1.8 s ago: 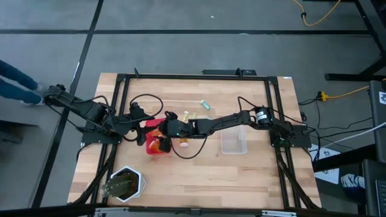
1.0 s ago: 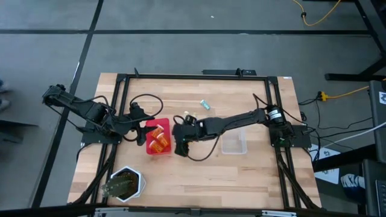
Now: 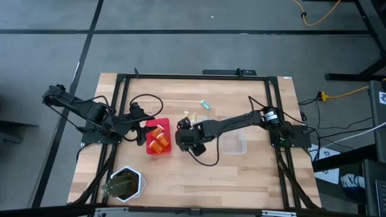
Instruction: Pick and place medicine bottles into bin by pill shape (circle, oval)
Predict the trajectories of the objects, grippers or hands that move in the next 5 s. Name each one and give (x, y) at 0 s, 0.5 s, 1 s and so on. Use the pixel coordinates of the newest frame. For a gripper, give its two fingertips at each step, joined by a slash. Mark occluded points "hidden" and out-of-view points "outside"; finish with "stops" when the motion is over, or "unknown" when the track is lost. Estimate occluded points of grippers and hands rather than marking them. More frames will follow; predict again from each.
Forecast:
robot's right gripper: (188, 142)/(183, 132) (185, 143)/(178, 136) (187, 143)/(179, 137) (187, 146)/(179, 140) (188, 149)/(184, 140) (187, 148)/(184, 141) (187, 151)/(186, 144) (173, 147)/(173, 140) (157, 148)/(158, 140) (155, 147)/(157, 137) (175, 144)/(176, 134)

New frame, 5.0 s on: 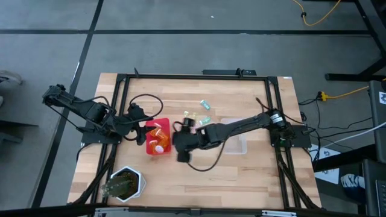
robot's left gripper: (153, 119)/(156, 127) (137, 129)/(141, 136) (137, 130)/(141, 136) (140, 128)/(145, 134) (143, 126)/(148, 132) (144, 125)/(149, 131) (145, 125)/(150, 130) (165, 122)/(165, 129) (161, 128)/(160, 137) (153, 124)/(153, 132) (152, 120)/(153, 127)
robot's right gripper: (175, 144)/(176, 134) (213, 136)/(216, 127) (214, 139)/(217, 131) stops

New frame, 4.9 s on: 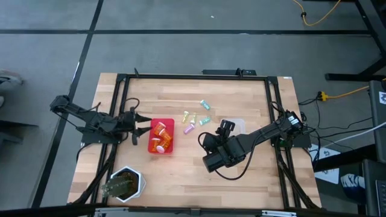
robot's right gripper: (213, 141)/(216, 132) (212, 141)/(215, 133) (207, 143)/(210, 135) (202, 135)/(207, 127) (202, 133)/(206, 125) (192, 132)/(193, 125) (191, 121)/(192, 112) (190, 132)/(189, 124) (191, 133)/(190, 126) (206, 126)/(206, 123) (220, 126)/(220, 122)

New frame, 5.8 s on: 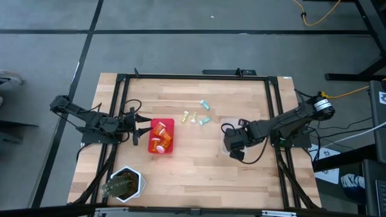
robot's right gripper: (234, 143)/(235, 139) (232, 143)/(233, 140) (231, 145)/(233, 139) (224, 143)/(226, 137) (202, 130)/(204, 124) (202, 127)/(204, 121) (203, 124)/(204, 118) (203, 125)/(203, 119) (202, 125)/(202, 119) (204, 125)/(204, 119) (202, 131)/(202, 125)

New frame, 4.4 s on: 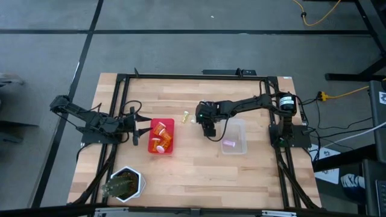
robot's right gripper: (204, 125)/(204, 119) (202, 130)/(203, 125) (201, 131)/(202, 125) (200, 129)/(201, 125) (197, 131)/(198, 127) (221, 133)/(222, 129) (231, 137)/(233, 133) (230, 138)/(234, 132) (218, 128)/(223, 122) (202, 116)/(208, 110) (204, 108)/(209, 103)

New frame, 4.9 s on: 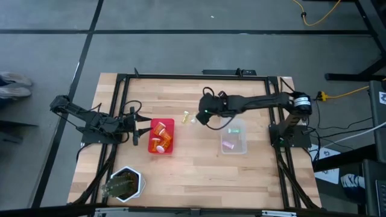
robot's right gripper: (203, 109)/(209, 103) (206, 106)/(211, 101) (204, 107)/(209, 103) (204, 107)/(208, 103) (205, 106)/(207, 104) (210, 108)/(211, 105) (222, 126)/(223, 122) (234, 133)/(235, 130) (233, 141)/(236, 135) (222, 146)/(226, 139) (184, 161)/(187, 153)

